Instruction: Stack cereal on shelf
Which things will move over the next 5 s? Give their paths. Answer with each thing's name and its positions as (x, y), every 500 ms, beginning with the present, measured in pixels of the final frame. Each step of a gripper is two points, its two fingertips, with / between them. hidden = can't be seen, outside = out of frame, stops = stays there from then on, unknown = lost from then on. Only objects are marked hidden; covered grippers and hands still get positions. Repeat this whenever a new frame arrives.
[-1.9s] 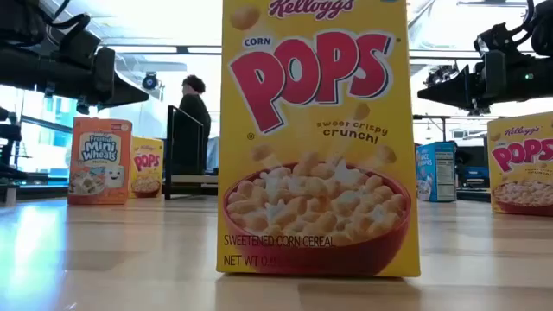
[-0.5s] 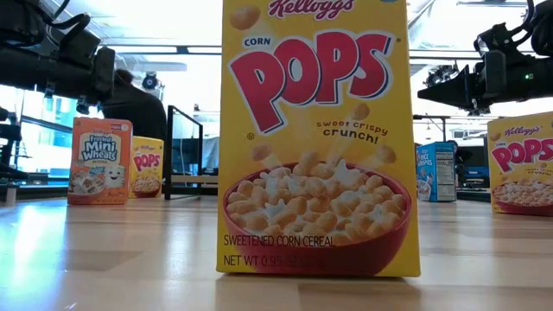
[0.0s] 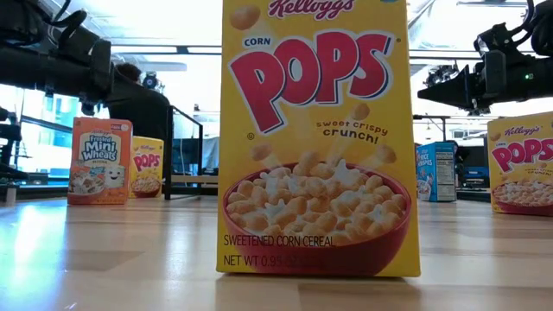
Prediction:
robot's left gripper: (152, 93)/(152, 93) (151, 43)/(151, 43) (164, 42)/(164, 42) (144, 90)/(147, 89) (132, 122)/(143, 120) (129, 139)/(140, 137) (130, 143)/(141, 141) (134, 134)/(144, 130) (124, 140)/(138, 139) (133, 141)/(147, 140) (128, 156)/(139, 155)

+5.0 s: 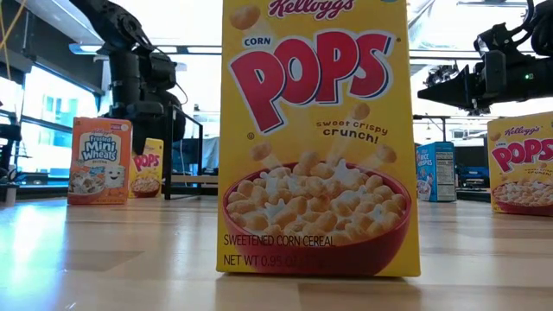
yellow Corn Pops box: (146, 168) (144, 154) (185, 92) (210, 55) hidden hidden hidden hidden hidden hidden hidden
robot's left gripper: (128, 156)/(139, 155) (131, 137)/(135, 136) (158, 59)/(163, 57) (232, 80)/(234, 78) (256, 130)/(257, 131) (265, 138)/(264, 139) (267, 137)/(266, 139) (263, 130)/(263, 133) (264, 90)/(264, 87) (227, 54)/(227, 52) (193, 48)/(193, 48)

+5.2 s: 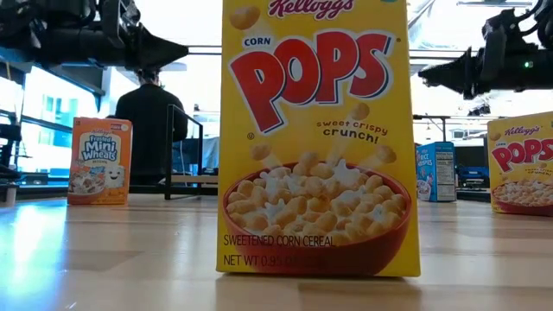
blue Rice Krispies box: (435, 172) (435, 172) (435, 172) (435, 172) (434, 167) (425, 140) hidden hidden hidden hidden hidden
robot's right gripper: (416, 86)/(416, 86) (420, 83)/(421, 85) (414, 123)/(438, 126) (421, 156)/(448, 157) (424, 165)/(442, 165) (414, 136)/(428, 136) (358, 60)/(366, 62) (323, 116)/(324, 116) (316, 141)/(315, 141) (317, 148)/(317, 147) (320, 149)/(319, 148)

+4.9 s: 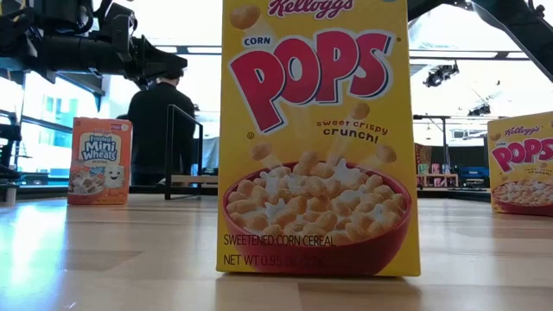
robot's right gripper: (319, 149)/(318, 148) (322, 149)/(321, 149) (320, 147)/(319, 147) (291, 114)/(292, 116) (276, 135)/(279, 135) (276, 140)/(279, 142) (274, 139)/(276, 139) (276, 138)/(277, 138) (278, 139)/(279, 140) (278, 140)/(280, 140) (273, 131)/(274, 131)

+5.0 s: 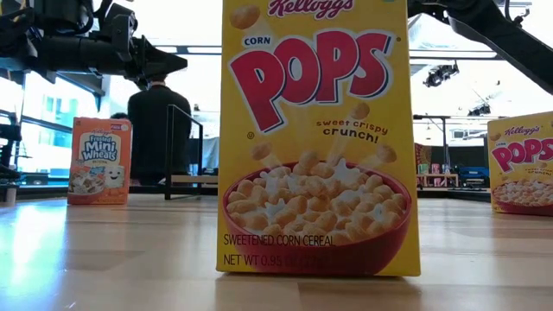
orange Mini Wheats box: (99, 162) (99, 162) (99, 162) (99, 162) (99, 162) (99, 162) (99, 162) (99, 162) (138, 124) hidden hidden
robot's left gripper: (188, 63)/(188, 63) (188, 63)/(188, 63) (190, 61)/(190, 61) (190, 65)/(190, 65) (150, 75)/(150, 70) (118, 105)/(120, 89) (106, 128)/(101, 119) (98, 142)/(92, 137) (123, 113)/(119, 107) (200, 73)/(196, 67) (229, 116)/(228, 115)
robot's right gripper: (273, 131)/(274, 131) (266, 106)/(266, 106) (236, 95)/(236, 95) (263, 88)/(263, 88) (335, 62)/(335, 62) (344, 61)/(344, 61) stops

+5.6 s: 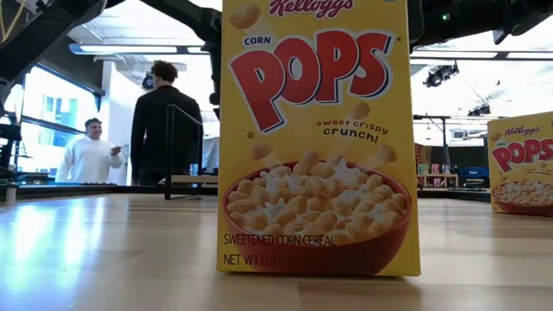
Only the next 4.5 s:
robot's left gripper: (231, 136)/(230, 137) (235, 135)/(233, 137) (236, 134)/(233, 137) (238, 134)/(235, 136) (238, 135)/(236, 136) (237, 135)/(236, 135) (237, 135)/(235, 134) (236, 121)/(234, 121) (238, 87)/(238, 87) (215, 51)/(215, 51)
robot's right gripper: (344, 61)/(344, 61) (343, 61)/(343, 61) (344, 61)/(344, 61) (344, 61)/(344, 61) (343, 62)/(343, 62) (343, 62)/(343, 62) (344, 62)/(344, 62) (343, 62)/(343, 62) (342, 67)/(342, 68) (328, 81)/(331, 86)

